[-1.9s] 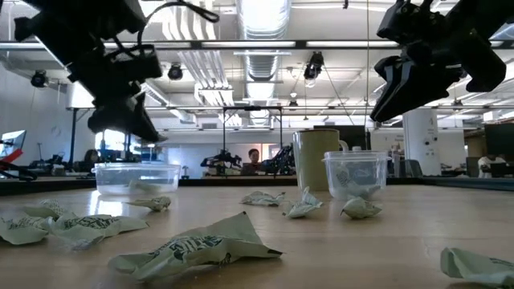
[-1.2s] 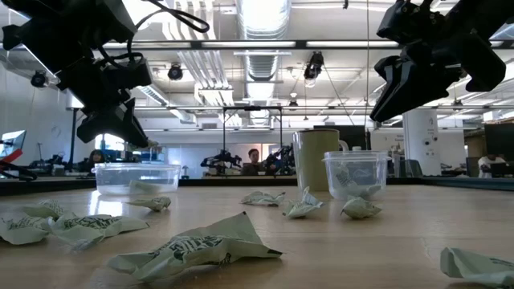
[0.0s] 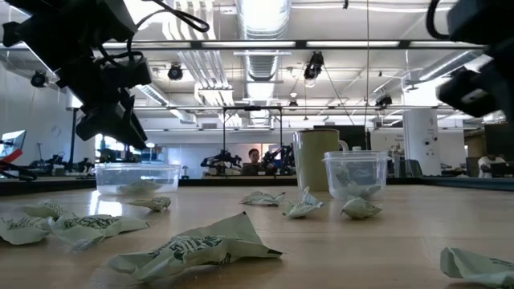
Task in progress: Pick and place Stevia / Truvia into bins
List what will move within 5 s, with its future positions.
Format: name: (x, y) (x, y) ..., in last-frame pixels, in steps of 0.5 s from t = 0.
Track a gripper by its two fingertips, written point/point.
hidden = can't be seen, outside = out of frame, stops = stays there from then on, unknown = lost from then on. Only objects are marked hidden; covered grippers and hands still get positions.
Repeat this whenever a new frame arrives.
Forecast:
crumpled green sweetener packet: hidden hidden hidden hidden hidden hidden (429, 117) (352, 115) (358, 140) (359, 177) (359, 177)
robot's left gripper: (145, 138)/(144, 145) (145, 138)/(144, 145) (145, 138)/(144, 145) (145, 139)/(144, 145) (144, 139)/(144, 145) (145, 139)/(145, 145) (145, 138)/(145, 145) (145, 138)/(145, 145) (146, 138)/(145, 145) (146, 138)/(146, 144) (101, 153)/(100, 156)
robot's right gripper: outside outside outside outside outside outside (382, 70)/(382, 70) (353, 117)/(353, 117) (361, 130)/(361, 130) (362, 135)/(360, 131) (368, 135)/(365, 131)

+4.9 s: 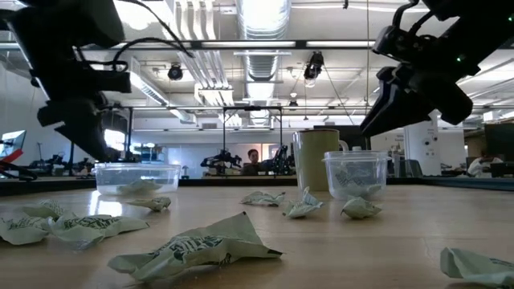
crumpled green sweetener packet: hidden hidden hidden hidden hidden hidden hidden (82, 134) (127, 128) (136, 164) (141, 186)
robot's left gripper: (103, 154)/(102, 158) (76, 152)/(72, 151) outside outside outside outside outside (97, 131)/(97, 131) (136, 127)/(136, 127) (146, 130)/(148, 137) (152, 121)/(155, 132)
robot's right gripper: (364, 134)/(362, 130) (389, 121)/(385, 118) (408, 110)/(401, 108) (408, 110)/(402, 108) (408, 110)/(402, 109) (407, 110)/(402, 108) (407, 110)/(402, 108) (407, 109)/(401, 108) (406, 109)/(402, 108) (408, 112)/(403, 111) (451, 120)/(441, 121)

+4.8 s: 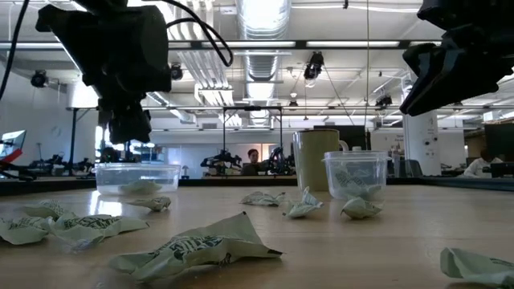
crumpled green sweetener packet: hidden hidden hidden hidden hidden (365, 86) (353, 99) (355, 118) (355, 136) (356, 163) (356, 169)
robot's left gripper: (146, 127)/(149, 139) (155, 113)/(159, 123) (155, 112)/(158, 122) (155, 112)/(158, 122) (155, 112)/(158, 122) (155, 112)/(158, 122) (155, 112)/(158, 122) (155, 112)/(158, 122) (155, 112)/(158, 122) (155, 112)/(158, 122) (150, 121)/(149, 130)
robot's right gripper: (409, 113)/(404, 112) (495, 137)/(478, 140) outside outside outside (385, 100)/(385, 100) (352, 92)/(352, 92) (358, 115)/(358, 115) (358, 132)/(358, 132) (357, 135)/(357, 133) (358, 131)/(355, 123)

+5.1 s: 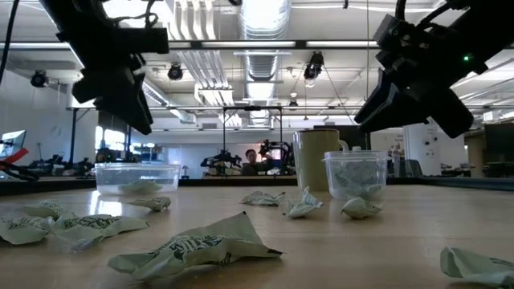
crumpled green sweetener packet: (150, 204) (150, 204) (150, 203) (150, 202) (148, 201) (145, 202) (173, 154) (140, 131) (125, 128) (134, 175) (137, 187)
robot's left gripper: (152, 122)/(150, 130) (183, 116)/(172, 117) (184, 163)/(168, 168) (181, 196)/(165, 202) (173, 200)/(158, 206) (165, 204)/(161, 206) (192, 149)/(191, 150) (152, 113)/(152, 114) (136, 123)/(137, 124) (135, 118)/(139, 128) (140, 116)/(142, 124)
robot's right gripper: (360, 130)/(357, 122) (376, 123)/(370, 116) (375, 119)/(371, 114) (376, 119)/(372, 114) (376, 119)/(372, 114) (376, 119)/(373, 115) (376, 119)/(373, 115) (375, 119)/(373, 115) (375, 118)/(372, 115) (375, 119)/(373, 115) (416, 95)/(405, 95)

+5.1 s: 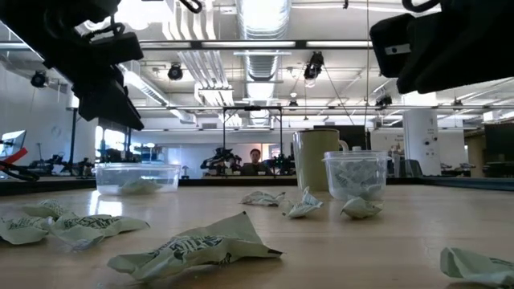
crumpled green sweetener packet: (361, 209) (361, 209) (361, 209) (361, 209) (359, 207) (358, 204) (359, 191) (357, 161) (356, 132) (358, 157) (358, 168)
robot's left gripper: (139, 117)/(142, 125) (140, 117)/(143, 125) (140, 117)/(143, 126) (140, 117)/(143, 126) (140, 117)/(143, 126) (140, 117)/(143, 126) (140, 117)/(143, 125) (140, 117)/(143, 126) (140, 117)/(143, 125) (140, 117)/(144, 125) (194, 103)/(189, 106)
robot's right gripper: (412, 90)/(401, 90) (383, 156)/(362, 150) (372, 183)/(341, 172) (373, 198)/(345, 189) (382, 211)/(357, 202) (374, 209)/(366, 206) (364, 181)/(364, 181) (343, 123)/(343, 123) (361, 135)/(361, 135) (362, 140)/(359, 134) (383, 126)/(373, 120)

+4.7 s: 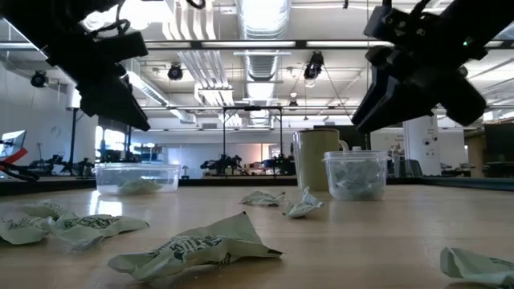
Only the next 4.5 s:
crumpled green sweetener packet: (263, 199) (263, 199) (263, 199) (263, 199) (259, 198) (258, 186) (256, 173) (218, 154) (166, 146) (142, 148)
robot's left gripper: (148, 118)/(150, 126) (212, 107)/(206, 111) (246, 154)/(241, 161) (260, 187)/(253, 193) (256, 198)/(248, 204) (251, 202)/(247, 205) (253, 187)/(252, 187) (206, 148)/(206, 148) (159, 142)/(159, 143) (134, 145)/(134, 145)
robot's right gripper: (360, 130)/(355, 123) (430, 134)/(415, 131) (464, 145)/(454, 144) (463, 147)/(453, 146) stops

